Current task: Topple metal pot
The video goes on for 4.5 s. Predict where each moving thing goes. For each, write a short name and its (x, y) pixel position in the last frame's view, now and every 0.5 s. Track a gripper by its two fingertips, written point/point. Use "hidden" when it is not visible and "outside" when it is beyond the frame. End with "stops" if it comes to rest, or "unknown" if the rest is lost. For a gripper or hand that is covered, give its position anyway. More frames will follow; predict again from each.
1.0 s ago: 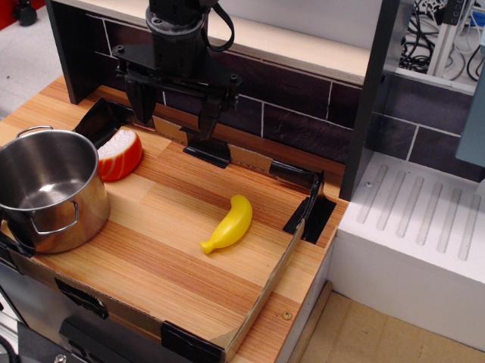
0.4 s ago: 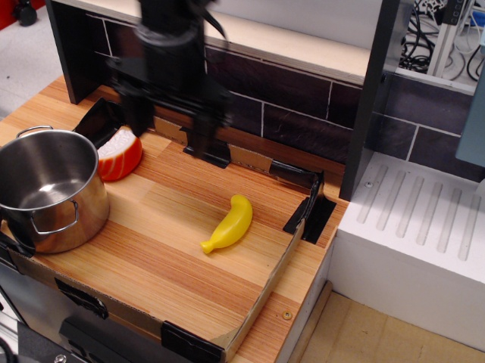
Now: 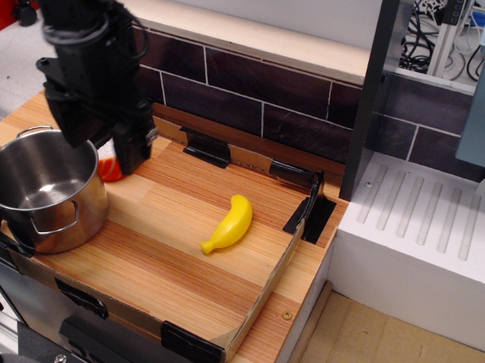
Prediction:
metal pot: (50, 191) (50, 191) (50, 191) (55, 194) (62, 200) (84, 197) (115, 193) (139, 186) (130, 172) (140, 185)
black robot gripper: (76, 146)/(130, 172) (68, 171)/(113, 200) (61, 197)/(96, 227) (66, 205)/(89, 227) (80, 203)/(89, 209) (95, 191)/(103, 198) (114, 177)/(121, 183) (128, 158)/(133, 164) (112, 134)/(117, 138) (101, 145)/(105, 150)

